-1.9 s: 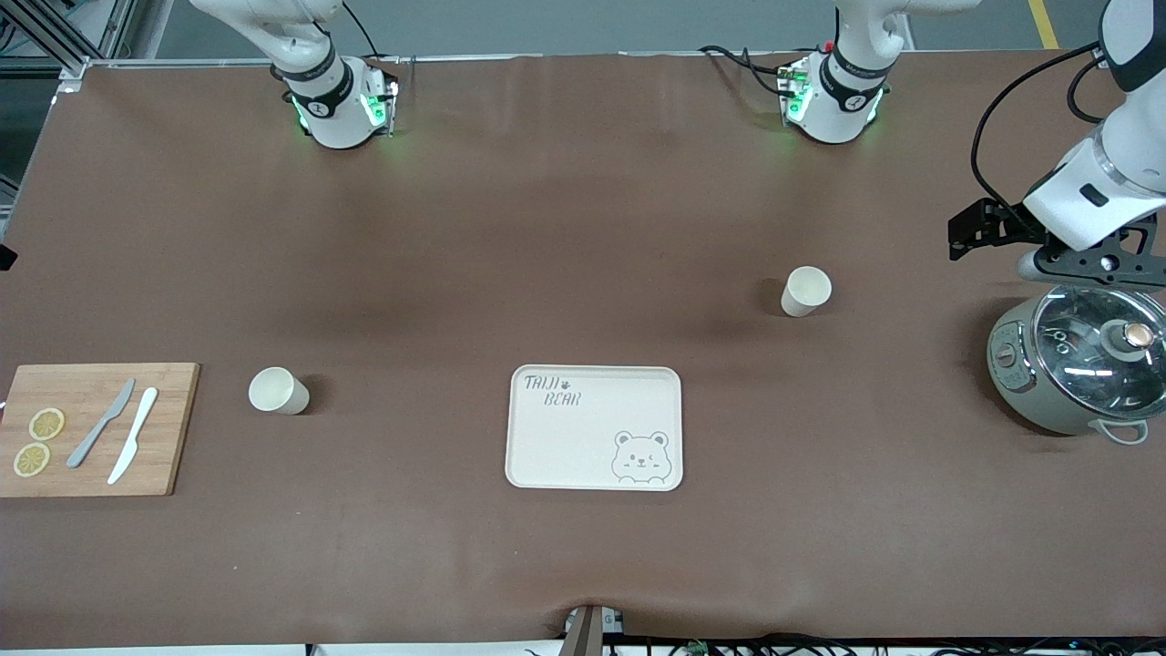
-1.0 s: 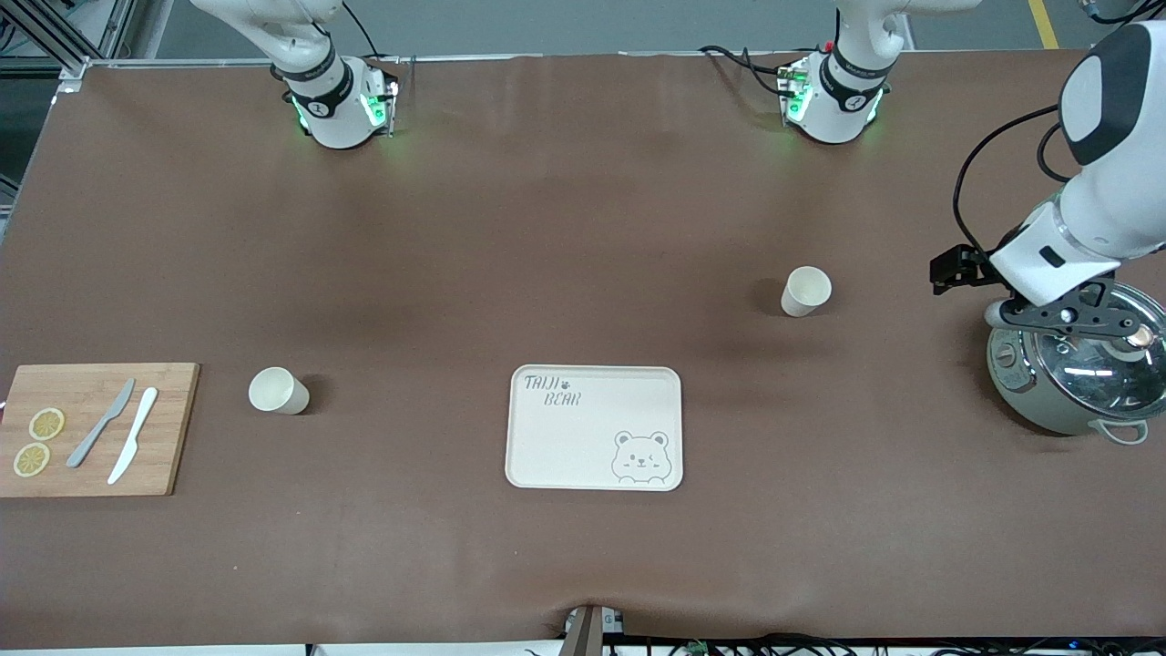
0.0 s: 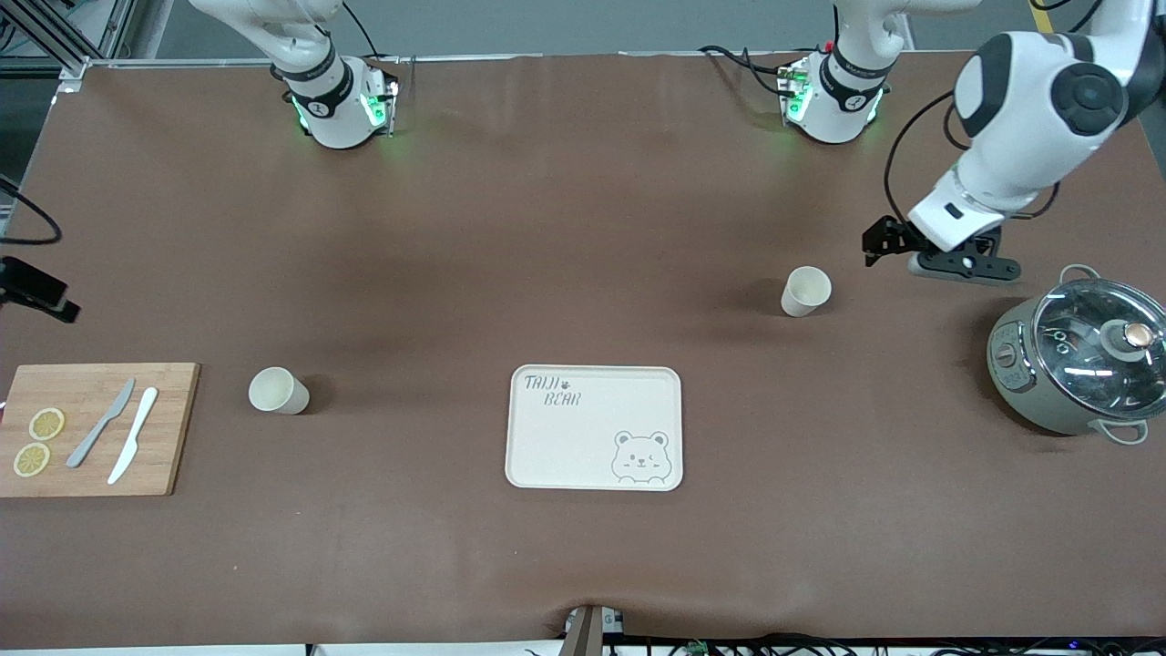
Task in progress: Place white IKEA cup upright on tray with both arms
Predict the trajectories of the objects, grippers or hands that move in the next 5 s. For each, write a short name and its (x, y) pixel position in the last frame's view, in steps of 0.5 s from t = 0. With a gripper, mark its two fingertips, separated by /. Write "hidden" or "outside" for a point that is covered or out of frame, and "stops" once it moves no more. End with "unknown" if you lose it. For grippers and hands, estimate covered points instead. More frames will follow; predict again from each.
white cup: (805, 292) (805, 292) (805, 292) (805, 292) (805, 292) (805, 292) (805, 292) (804, 294) (799, 302) (795, 318) (779, 328)
robot's left gripper: (870, 264)/(927, 271) (831, 268)/(885, 274) (812, 276)/(862, 282) (801, 289)/(849, 295) (802, 289)/(850, 295) (806, 293)/(853, 297) (802, 296)/(848, 300) (808, 300)/(826, 302) (813, 308)/(815, 308) (809, 325)/(811, 326) (792, 333)/(794, 333)
robot's right gripper: outside/(71, 316) (77, 364)/(142, 362) (134, 395)/(193, 384) (144, 419)/(201, 399) (135, 431)/(192, 414) (146, 423)/(200, 411) (175, 419)/(226, 408) (192, 417)/(241, 406) (200, 413)/(249, 400) (207, 406)/(255, 394) (214, 402)/(262, 389)

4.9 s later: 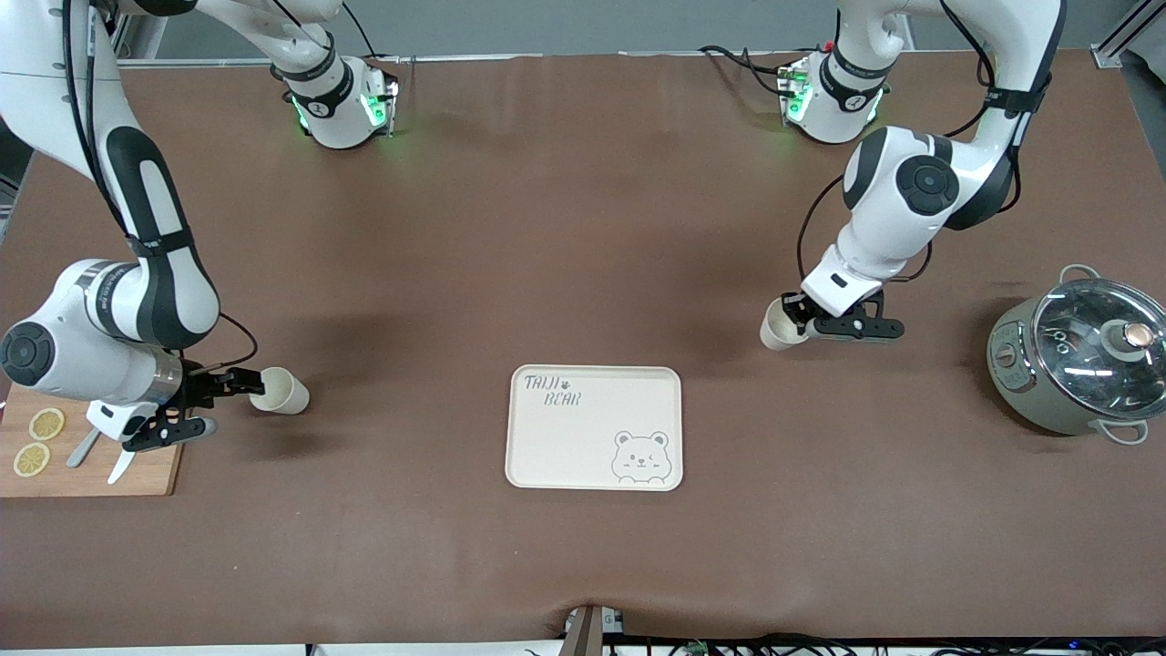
white cup: (785, 324) (743, 348) (700, 373) (660, 391) (649, 401) (647, 406) stops
white cup: (279, 390) (279, 390) (279, 390) (279, 390) (279, 390) (279, 390) (279, 390) (280, 390) (317, 382) (354, 374) (392, 366)
robot's left gripper: (799, 331)/(800, 331) (759, 345)/(761, 345) (718, 379)/(720, 379) (670, 394)/(672, 394) (663, 409)/(665, 409) (660, 412)/(663, 412) (658, 412)/(660, 412) (654, 416)/(658, 416) (638, 417)/(676, 413) (648, 407)/(700, 400) (725, 413)/(782, 403)
robot's right gripper: (214, 402)/(261, 390) (221, 401)/(268, 388) (232, 403)/(279, 390) (231, 405)/(279, 392) (233, 405)/(280, 392) (235, 405)/(282, 392) (243, 404)/(281, 394) (258, 401)/(271, 398) (266, 399)/(268, 398) (279, 389)/(281, 388) (385, 362)/(388, 363)

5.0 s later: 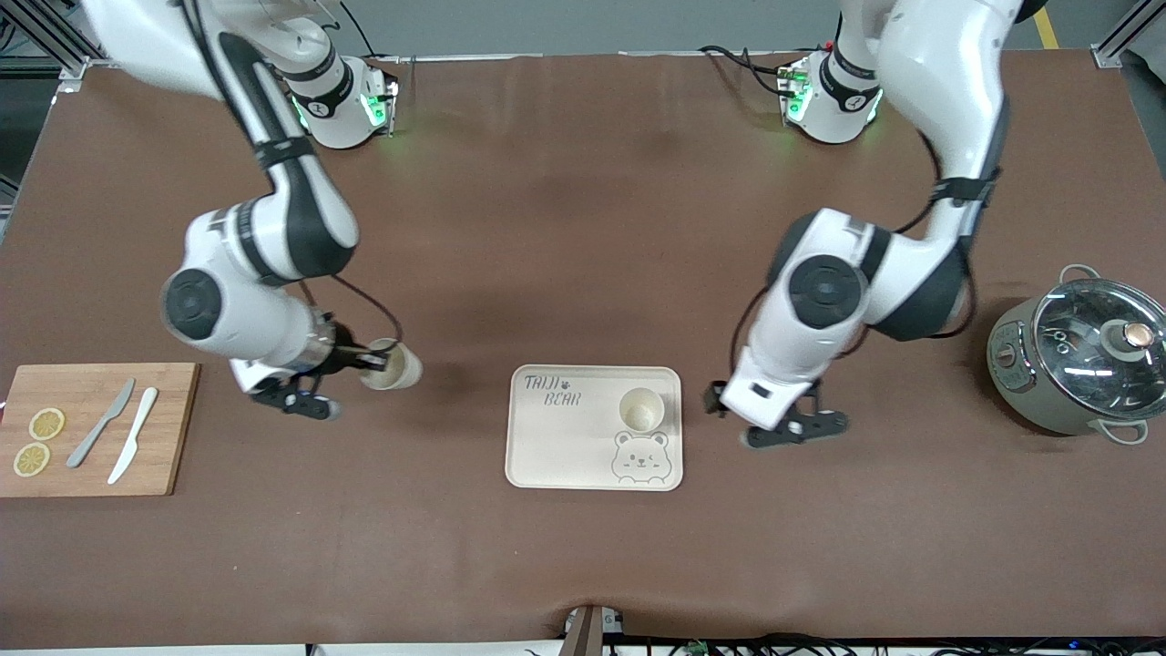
white cup: (390, 366) (505, 374) (525, 396) (537, 408) (545, 409) stops
robot's left gripper: (723, 413)/(781, 403) (848, 431)/(910, 423) (941, 436)/(1007, 429) (927, 412)/(995, 407) (931, 347)/(1003, 351) (937, 287)/(1012, 298) (927, 244)/(1002, 256) (932, 231)/(1009, 243) (934, 235)/(1011, 247) (933, 247)/(1009, 260) (940, 250)/(1015, 262)
robot's right gripper: (383, 363)/(385, 363) (496, 372)/(498, 373) (515, 410)/(517, 411) (526, 408)/(528, 409) (530, 410)/(532, 411) (535, 409)/(537, 410) (510, 409)/(544, 423) (460, 350)/(515, 369) (302, 222)/(369, 232) (106, 225)/(172, 227) (72, 225)/(140, 230)

